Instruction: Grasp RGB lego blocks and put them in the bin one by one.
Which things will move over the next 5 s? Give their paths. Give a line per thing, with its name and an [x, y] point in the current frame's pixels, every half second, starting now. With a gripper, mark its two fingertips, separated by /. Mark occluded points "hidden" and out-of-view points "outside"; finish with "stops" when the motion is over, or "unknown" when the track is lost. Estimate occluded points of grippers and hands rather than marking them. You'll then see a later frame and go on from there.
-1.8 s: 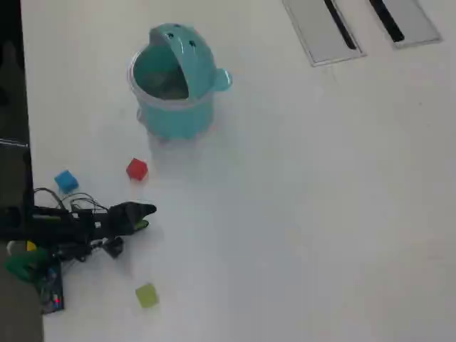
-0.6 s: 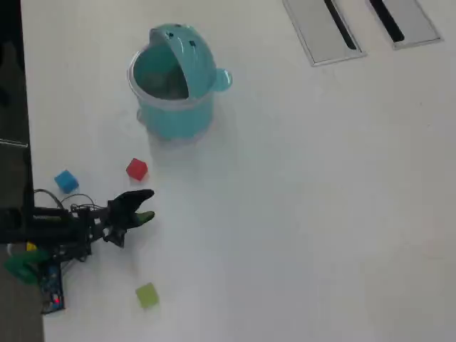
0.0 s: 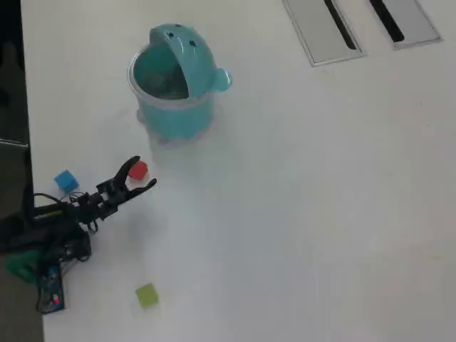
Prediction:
red block: [137, 170] [137, 170] [137, 170] [137, 170] [137, 170] [137, 166] [133, 140] [123, 104] [131, 79] [145, 87] [159, 94]
gripper: [144, 160]/[152, 173] [119, 129]/[132, 138] [109, 146]/[122, 151] [124, 156]/[136, 161] [131, 167]/[143, 172] [131, 170]/[138, 173] [129, 141]/[135, 144] [121, 104]/[128, 107] [128, 78]/[136, 81] [148, 69]/[155, 72] [157, 72]/[165, 75]

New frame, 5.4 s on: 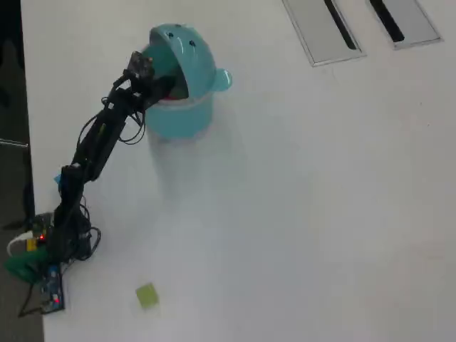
gripper: [159, 69]/[169, 74] [147, 73]/[158, 78] [149, 91]/[161, 100] [161, 117]/[171, 128] [175, 149]/[179, 163] [174, 168]/[176, 183] [179, 191]/[178, 208] [177, 216]/[174, 233] [172, 238]/[165, 254] [165, 257]/[155, 273] [159, 273]/[148, 288]

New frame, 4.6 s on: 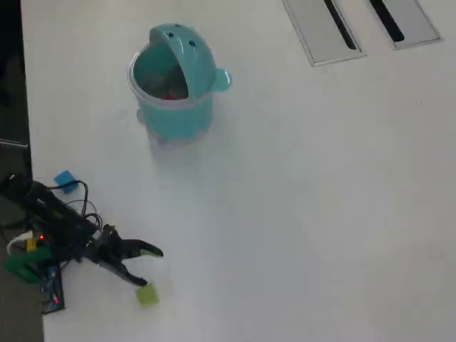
green block: [147, 296] [147, 296] [147, 296] [147, 296] [147, 296] [147, 296] [147, 296] hidden [152, 296] [157, 283] [163, 247]
gripper: [163, 261]/[153, 277] [157, 274]/[146, 288] [149, 276]/[136, 290] [142, 274]/[130, 287] [146, 279]/[134, 292] [152, 285]/[140, 298] [155, 289]/[144, 302] [161, 297]/[151, 308] [159, 301]/[153, 308] [170, 286]/[164, 294] [185, 253]/[181, 263]

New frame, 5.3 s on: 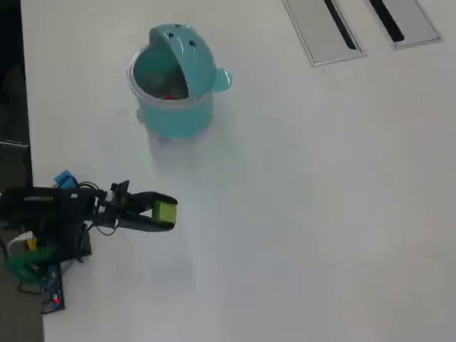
green block: [165, 212] [159, 159] [158, 117] [155, 88] [156, 73] [165, 78] hidden hidden hidden hidden hidden
gripper: [180, 207]/[179, 217] [171, 149]/[175, 158] [171, 105]/[177, 112] [147, 80]/[154, 84] [157, 54]/[165, 56] [150, 51]/[161, 54] [144, 50]/[159, 56] [133, 74]/[147, 79] [130, 86]/[144, 91] [118, 114]/[132, 122] [110, 131]/[125, 139]

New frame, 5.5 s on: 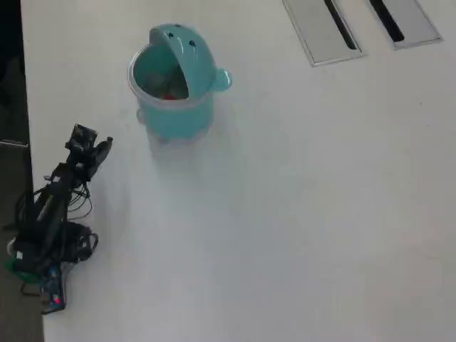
blue block: hidden hidden hidden [66, 182] hidden hidden hidden [57, 127] [96, 98] [135, 69] hidden
gripper: [87, 130]/[103, 135] [56, 138]/[72, 139] [44, 158]/[59, 154] [51, 169]/[64, 163] [55, 180]/[67, 173] [61, 184]/[70, 179] [57, 171]/[64, 166] [53, 127]/[62, 125] [83, 68]/[91, 68] [134, 49]/[142, 51] [153, 54]/[162, 57]

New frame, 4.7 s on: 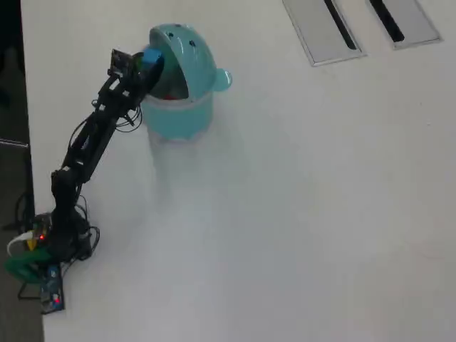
gripper: [150, 52]/[157, 55] [153, 55]/[163, 58] [144, 55]/[154, 59] [133, 73]/[145, 79] [126, 90]/[139, 98] [116, 97]/[129, 108] [129, 106]/[141, 122] [148, 120]/[155, 137] [165, 151]/[170, 165] [164, 166]/[169, 179] [157, 181]/[161, 192]

